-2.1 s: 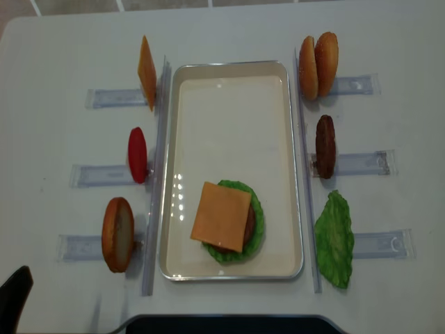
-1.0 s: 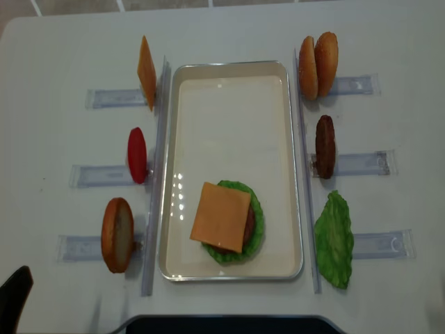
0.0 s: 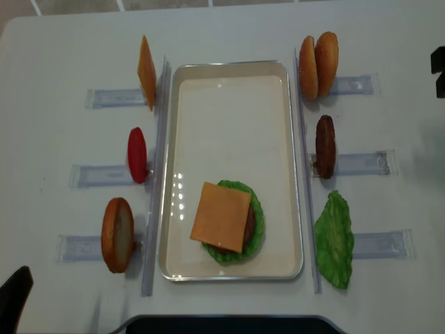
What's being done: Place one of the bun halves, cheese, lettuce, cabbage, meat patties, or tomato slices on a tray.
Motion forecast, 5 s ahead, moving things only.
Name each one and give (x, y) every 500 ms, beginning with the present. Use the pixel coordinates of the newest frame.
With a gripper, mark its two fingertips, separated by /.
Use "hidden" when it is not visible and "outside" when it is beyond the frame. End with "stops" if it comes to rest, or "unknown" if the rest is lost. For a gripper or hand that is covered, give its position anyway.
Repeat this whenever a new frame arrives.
right gripper: (439, 96)/(444, 97) (419, 55)/(444, 57) (398, 35)/(432, 37) (357, 33)/(390, 34) (317, 34)/(350, 36) (302, 39)/(334, 41) (294, 52)/(325, 54) (290, 61)/(320, 62) (292, 67)/(320, 66) (299, 70)/(318, 68) (299, 66)/(316, 65)

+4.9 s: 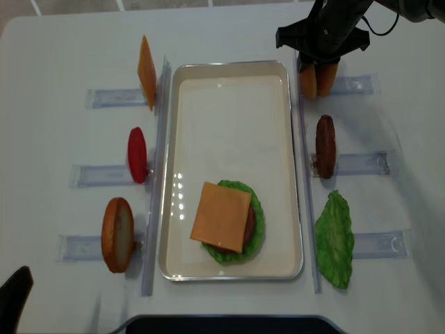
sesame top bun half: (308, 68) (303, 55) (286, 64) (270, 104) (245, 161) (228, 188) (216, 201) (213, 205) (219, 207) (225, 209) (227, 210)
right gripper: (300, 70)/(317, 68) (296, 55)/(314, 55) (280, 64)/(300, 64) (266, 102)/(287, 105) (242, 161)/(262, 166) (223, 188)/(243, 194) (213, 200)/(233, 205) (211, 204)/(230, 208) (212, 208)/(232, 212) (217, 211)/(238, 216) (244, 197)/(265, 203)

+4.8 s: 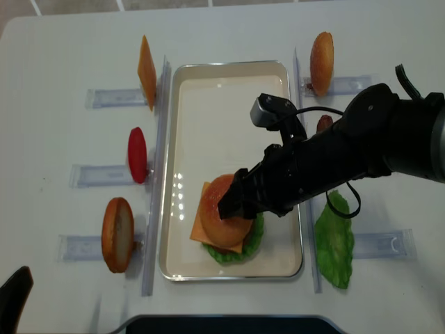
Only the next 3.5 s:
right gripper: (221, 212)/(242, 217) (270, 181)/(291, 189) (318, 149)/(340, 160) (407, 149)/(420, 161) outside outside outside outside

